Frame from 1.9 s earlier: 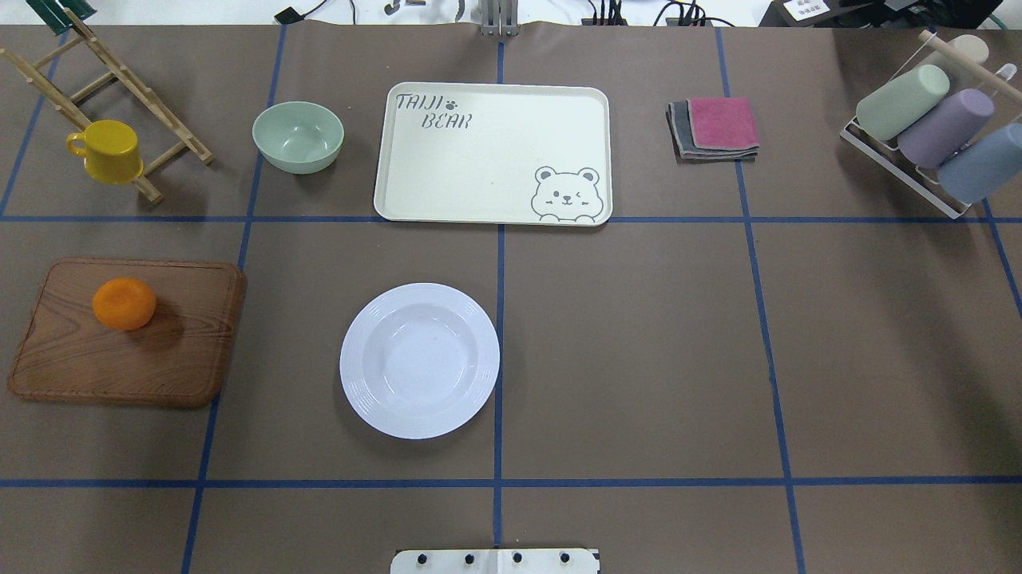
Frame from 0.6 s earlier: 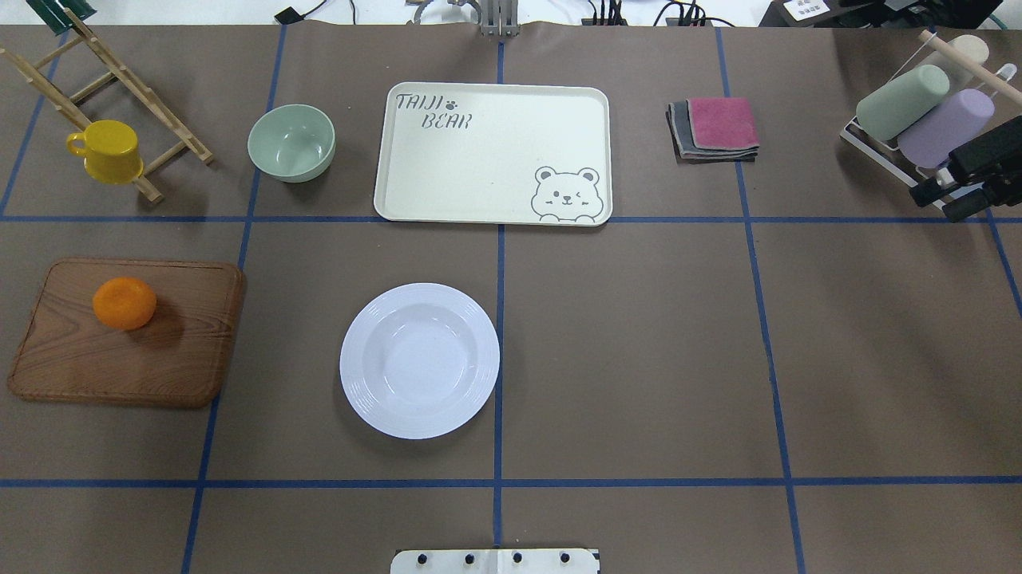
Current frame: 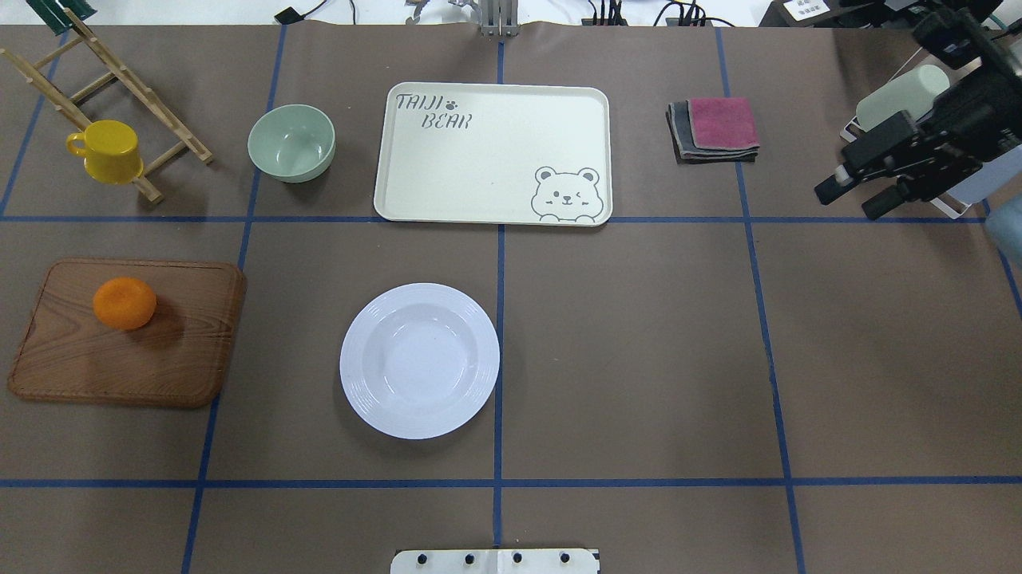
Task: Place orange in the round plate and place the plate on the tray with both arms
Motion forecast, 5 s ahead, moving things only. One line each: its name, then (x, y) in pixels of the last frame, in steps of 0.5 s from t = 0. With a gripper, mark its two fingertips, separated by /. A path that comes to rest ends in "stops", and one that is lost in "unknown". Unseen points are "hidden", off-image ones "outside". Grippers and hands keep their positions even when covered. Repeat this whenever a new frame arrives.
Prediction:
orange: (125, 303) (125, 303) (125, 303) (125, 303) (125, 303) (144, 292) (163, 282) (196, 271) (314, 288) (371, 326) (401, 350)
robot's left gripper: outside outside outside/(44, 259) (59, 279)/(122, 275) (79, 291)/(140, 286) (94, 299)/(152, 293) (114, 294)/(163, 289) (176, 265)/(225, 255) (297, 288)/(344, 273) (356, 331)/(403, 317) (358, 341)/(414, 325)
robot's right gripper: (818, 200)/(863, 216) (676, 241)/(723, 259) (558, 289)/(597, 317) (541, 295)/(579, 325) (528, 309)/(567, 337) (525, 315)/(564, 342) (525, 314)/(564, 341) (518, 282)/(552, 310) (503, 294)/(538, 320) (489, 329)/(527, 351) (477, 347)/(515, 368)

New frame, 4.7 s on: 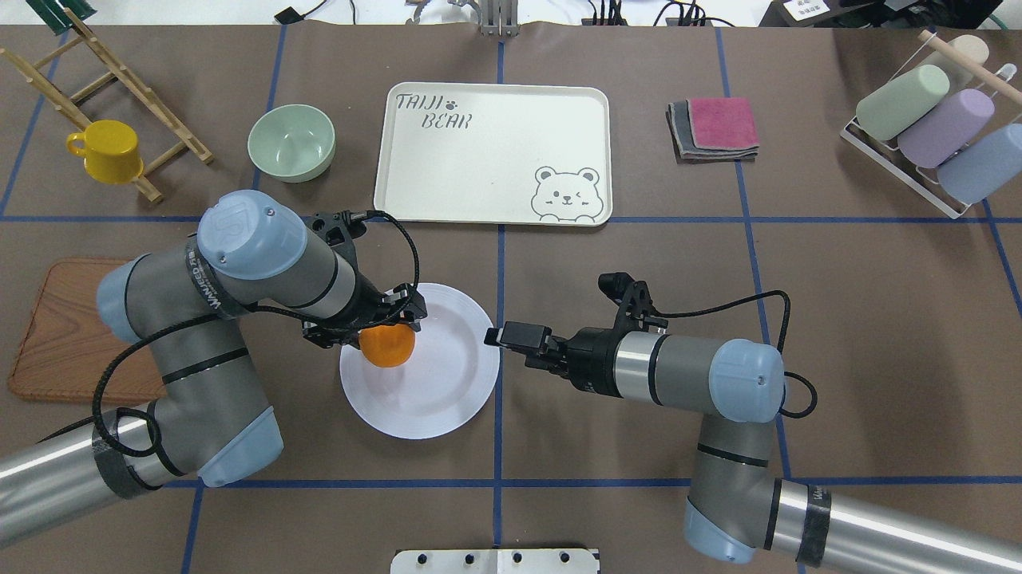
orange: (386, 341) (412, 356) (438, 371) (424, 367) (410, 363) (382, 347) (372, 285) (399, 230) (440, 178) (477, 133) (485, 136)
round white plate: (420, 360) (420, 360) (420, 360) (409, 357) (398, 353) (390, 340) (392, 289) (419, 238) (457, 186) (490, 142) (496, 146)
robot's left gripper: (362, 340)/(411, 325) (353, 336)/(411, 319) (342, 323)/(400, 307) (337, 320)/(395, 304) (315, 315)/(374, 301) (265, 290)/(324, 280) (201, 259)/(261, 256) (159, 232)/(219, 234) (148, 225)/(208, 228) stops
robot's right gripper: (485, 337)/(523, 358) (468, 355)/(507, 375) (463, 364)/(502, 383) (450, 366)/(486, 383) (445, 364)/(463, 373) (441, 354)/(442, 355) (442, 313)/(443, 314) (471, 208)/(472, 210) (497, 173)/(497, 175) (513, 174)/(514, 176) (514, 156)/(533, 184)

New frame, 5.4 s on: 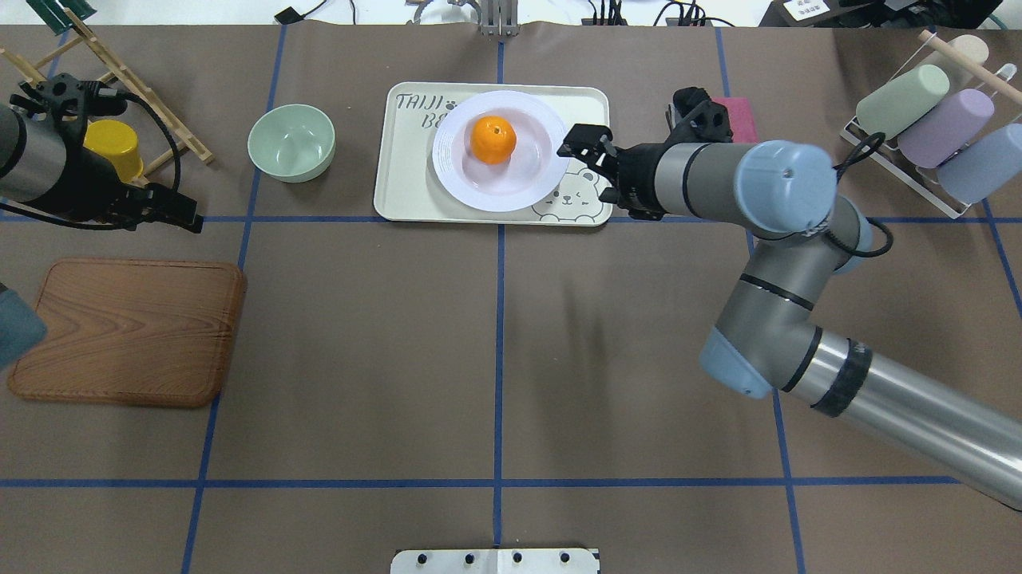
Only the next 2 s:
robot's left gripper: (134, 222)/(194, 225) (30, 211)/(91, 227) outside outside outside
robot's right gripper: (567, 150)/(605, 192) (692, 129)/(741, 152) (809, 126)/(875, 127) (965, 165)/outside outside

